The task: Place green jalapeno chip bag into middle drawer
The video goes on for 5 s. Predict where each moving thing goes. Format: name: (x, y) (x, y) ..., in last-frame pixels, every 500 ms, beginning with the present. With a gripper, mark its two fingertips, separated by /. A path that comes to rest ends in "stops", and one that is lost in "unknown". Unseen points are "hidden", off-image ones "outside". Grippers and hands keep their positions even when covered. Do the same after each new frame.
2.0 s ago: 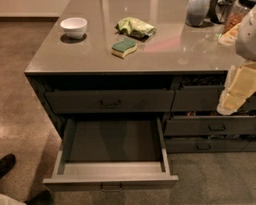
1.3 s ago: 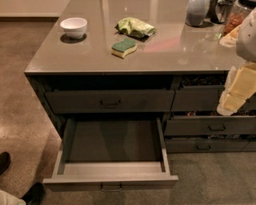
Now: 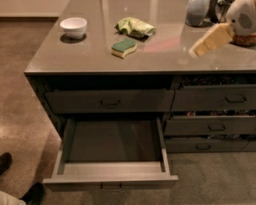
robot gripper with yellow fingers: (192, 54)/(228, 19) (182, 33)/(220, 6) (177, 25)/(216, 2) (172, 21)/(210, 1) (158, 11)/(193, 1) (143, 6)/(177, 1) (130, 11)/(161, 4) (127, 16)/(157, 7) (127, 16)/(156, 8) (128, 23)/(155, 14) (130, 28)/(156, 18)

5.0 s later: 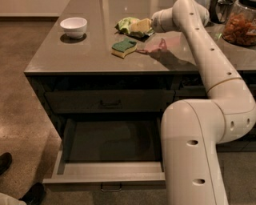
green jalapeno chip bag: (135, 28) (135, 28) (135, 28) (135, 28) (135, 27) (134, 27) (132, 26) (133, 24) (136, 19) (137, 15) (136, 14)
robot gripper with yellow fingers: (130, 28)/(156, 18) (130, 30)/(154, 20) (129, 32)/(152, 21) (130, 33)/(150, 23) (133, 32)/(148, 24) (136, 30)/(145, 25) (139, 29)/(141, 26) (142, 25)/(144, 23) (148, 15)/(149, 12) (151, 9)/(152, 6) (152, 5)/(152, 2)

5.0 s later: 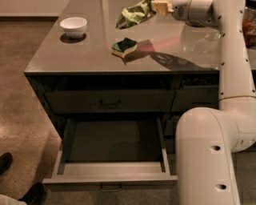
green jalapeno chip bag: (136, 14) (133, 20) (131, 25) (126, 20) (122, 13) (117, 36) (112, 58) (109, 103) (109, 123) (108, 138) (108, 144)
robot gripper with yellow fingers: (152, 5)/(152, 2) (149, 8)/(150, 5) (146, 12)/(148, 8) (144, 6)/(146, 3) (146, 0)/(149, 0) (133, 17)/(135, 14) (120, 35)/(122, 29) (117, 85)/(118, 80) (115, 107)/(117, 103) (114, 124)/(116, 121) (114, 131)/(116, 128)

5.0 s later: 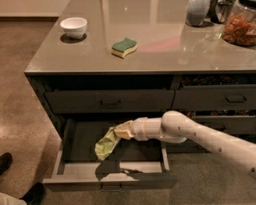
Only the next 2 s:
green jalapeno chip bag: (108, 144) (107, 147) (106, 151) (105, 154) (104, 157)
robot gripper with yellow fingers: (114, 131)/(116, 128) (113, 136)/(115, 133) (112, 141)/(114, 138) (111, 143)/(113, 141) (110, 145)/(112, 142)

